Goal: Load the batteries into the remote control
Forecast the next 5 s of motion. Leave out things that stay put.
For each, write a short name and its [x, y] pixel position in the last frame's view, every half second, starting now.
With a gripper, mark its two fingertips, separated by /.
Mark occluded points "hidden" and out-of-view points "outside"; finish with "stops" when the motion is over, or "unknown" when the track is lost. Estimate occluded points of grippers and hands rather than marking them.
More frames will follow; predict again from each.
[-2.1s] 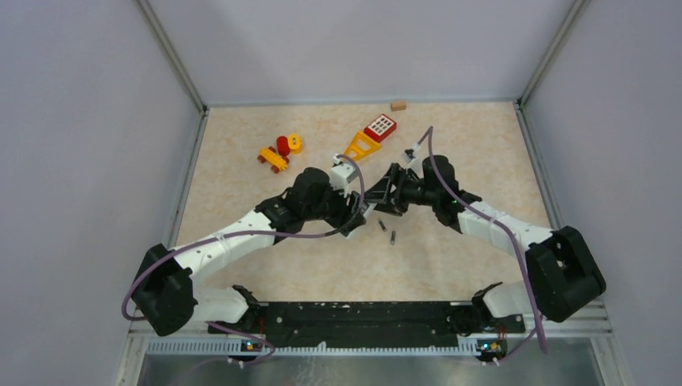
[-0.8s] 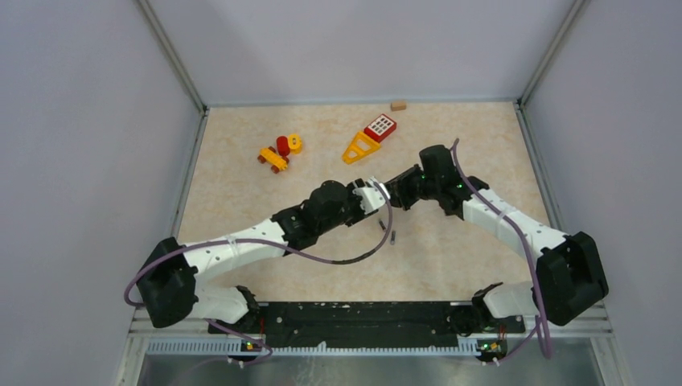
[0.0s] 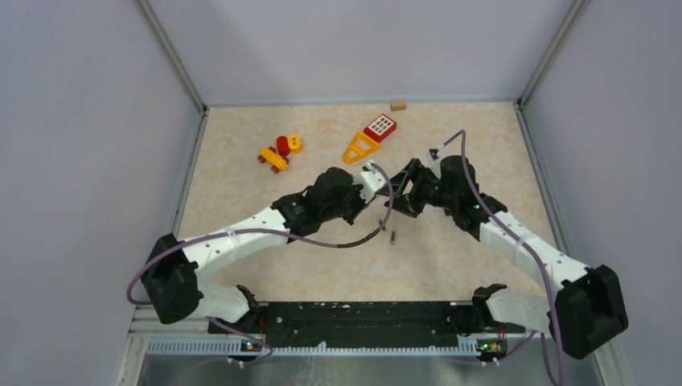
white remote control: [372, 199] [365, 210] [357, 221] [358, 193] [362, 152] [355, 147] [350, 153] [346, 158] [344, 160] stops
white battery cover: hidden hidden [377, 214] [377, 191] [386, 160] [378, 157] [371, 165] [366, 171] [364, 174] stops
robot's left gripper: [364, 200]/[367, 205] [363, 214]/[364, 218] [359, 223]/[359, 227] [353, 190]/[362, 210] [340, 155]/[351, 159] [350, 147]/[352, 147] [350, 150]/[351, 149] [346, 156]/[347, 156] [345, 158]/[345, 158] [342, 156]/[343, 155] [337, 157]/[339, 156]
robot's right gripper: [376, 189]/[385, 202] [385, 198]/[396, 188] [371, 218]/[372, 209] [368, 192]/[369, 190] [381, 154]/[381, 154] [369, 154]/[369, 154] [365, 157]/[364, 157] [363, 163]/[365, 164] [362, 168]/[363, 167] [361, 165]/[362, 167] [359, 169]/[362, 174]

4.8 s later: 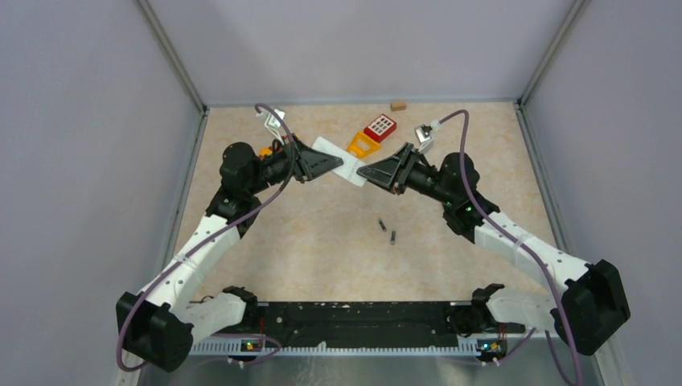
white remote control: [340, 161] [338, 160] [339, 162] [337, 161] [329, 163] [329, 178] [333, 180] [333, 179] [333, 181] [329, 176] [327, 175]
white battery cover: [360, 175] [358, 174] [359, 175] [357, 174] [367, 174] [400, 201] [404, 229] stops
robot's left gripper: [339, 159]/[341, 158] [337, 158]/[339, 158] [337, 158]/[339, 158] [336, 159]/[338, 159] [330, 160]/[333, 160] [330, 179]/[333, 179] [334, 179]/[337, 180] [333, 177]/[336, 179] [334, 179]/[336, 182] [329, 174]/[331, 177] [328, 173]/[330, 176]
robot's right gripper: [359, 169]/[362, 173] [358, 172]/[360, 175] [359, 173]/[360, 175] [360, 175]/[361, 176] [365, 175]/[365, 176] [402, 206]/[403, 207] [406, 227]/[408, 229] [414, 224]/[423, 230] [382, 204]/[394, 204] [376, 220]/[382, 218] [379, 221]/[382, 220]

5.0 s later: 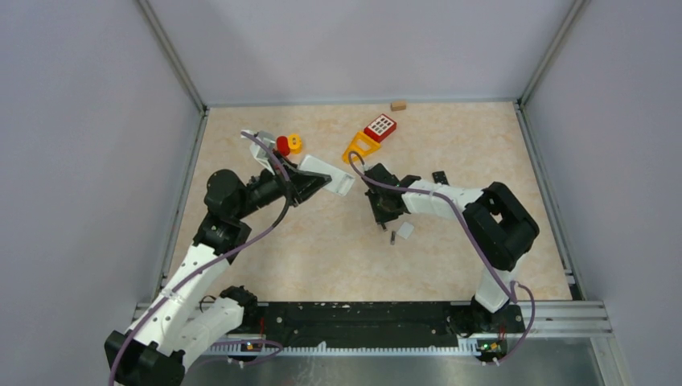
white remote control: [327, 175] [320, 167] [318, 157] [314, 158] [313, 155] [314, 155] [316, 154] [316, 153] [314, 153] [307, 151] [306, 151]
small dark battery: [382, 225] [382, 201] [357, 161] [333, 155] [334, 154] [334, 154] hidden hidden hidden [325, 149] [325, 151]
robot's left gripper: [327, 173]/[330, 176] [320, 165]/[323, 167] [318, 154]/[319, 153] [316, 156]/[315, 154] [315, 153]/[313, 150] [317, 152]/[315, 150] [320, 151]/[318, 149] [319, 150]/[317, 149] [317, 150]/[316, 148] [307, 149]/[305, 147] [305, 149]/[303, 148]
robot's right gripper: [380, 221]/[382, 220] [381, 192]/[382, 192] [358, 149]/[359, 149] [333, 141]/[335, 141] [338, 141]/[340, 141] [338, 142]/[340, 142] [336, 146]/[339, 146] [332, 144]/[341, 145] [327, 146]/[344, 146] [332, 152]/[357, 158] [325, 142]/[335, 161]

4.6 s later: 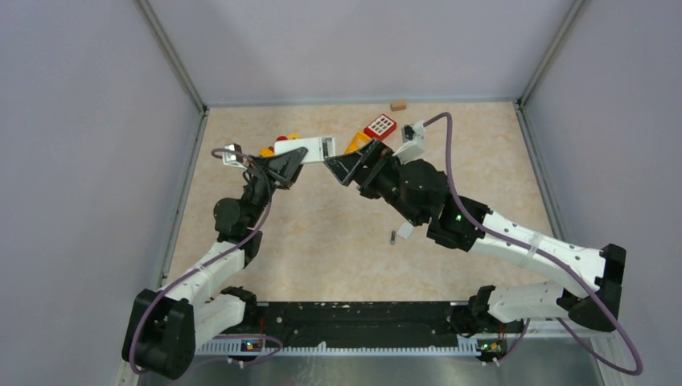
robot's right gripper: [327, 159]/[349, 169] [326, 138]/[334, 158] [317, 141]/[325, 163] [320, 137]/[325, 157] [322, 140]/[324, 151] [322, 141]/[324, 151] [322, 141]/[323, 150] [327, 147]/[328, 154] [332, 144]/[334, 160] [333, 140]/[335, 152] [328, 145]/[330, 149]

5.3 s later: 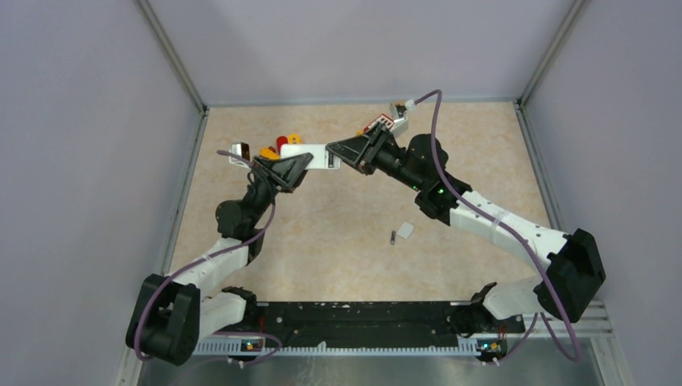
white remote control: [311, 157] [313, 159] [315, 160] [316, 160] [318, 162] [318, 170] [316, 183] stops
small dark battery: [330, 159] [332, 161] [334, 162] [335, 163] [337, 166] [336, 175] [333, 188] stops
small dark battery: [392, 238] [392, 238] [392, 238] [392, 238] [392, 238] [392, 238] [392, 238] [392, 238] [392, 238] [390, 234] [376, 205]
robot's left gripper: [312, 153]/[310, 152] [314, 156]/[312, 154] [315, 157]/[313, 155] [318, 158]/[316, 157] [320, 158]/[319, 157] [321, 168]/[321, 167] [316, 181]/[318, 181] stops
robot's right gripper: [328, 147]/[330, 149] [329, 150]/[339, 157] [336, 150]/[341, 158] [338, 154]/[340, 156] [338, 155]/[345, 159] [365, 160]/[379, 163] [396, 214]/[410, 214] [389, 233]/[398, 233] [390, 238]/[396, 238] [392, 239]/[393, 239] [377, 209]/[378, 209]

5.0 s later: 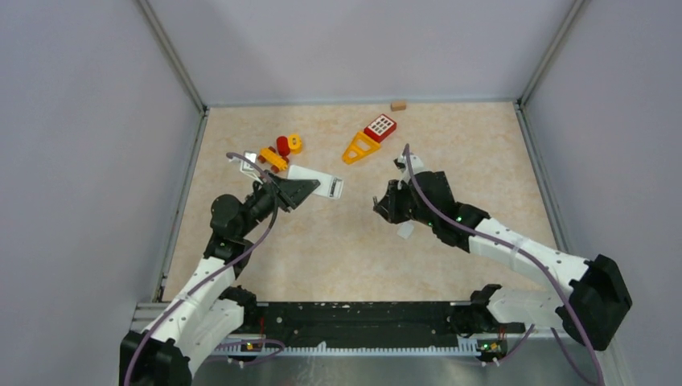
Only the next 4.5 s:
white remote control: [315, 182] [317, 180] [318, 181] [320, 182] [320, 182] [319, 182] [319, 182] [319, 185] [324, 183] [335, 195]
small dark battery: [332, 188] [335, 186] [336, 186] [336, 188] [336, 188] [336, 188] [336, 188] hidden [340, 193] [346, 210]
small dark battery: [375, 203] [366, 194] [360, 192] [351, 198] [344, 194] [340, 191] [338, 190] hidden [343, 194] [349, 213]
robot's left gripper: [316, 180]/[318, 180] [317, 179]/[318, 179] [318, 178]/[320, 178] [320, 181]/[322, 179] [319, 181]/[321, 180] [319, 181]/[321, 180] [319, 181]/[321, 180] [319, 184]/[321, 183] [325, 181]/[326, 179] [336, 194]/[337, 193]
robot's right gripper: [376, 207]/[377, 206] [366, 198]/[367, 197] [364, 188]/[365, 188] [350, 203]/[351, 204] [343, 194]/[344, 195] [339, 196]/[341, 196] [335, 192]/[338, 194] [330, 190]/[342, 196] [334, 183]/[352, 191] [345, 199]/[367, 190]

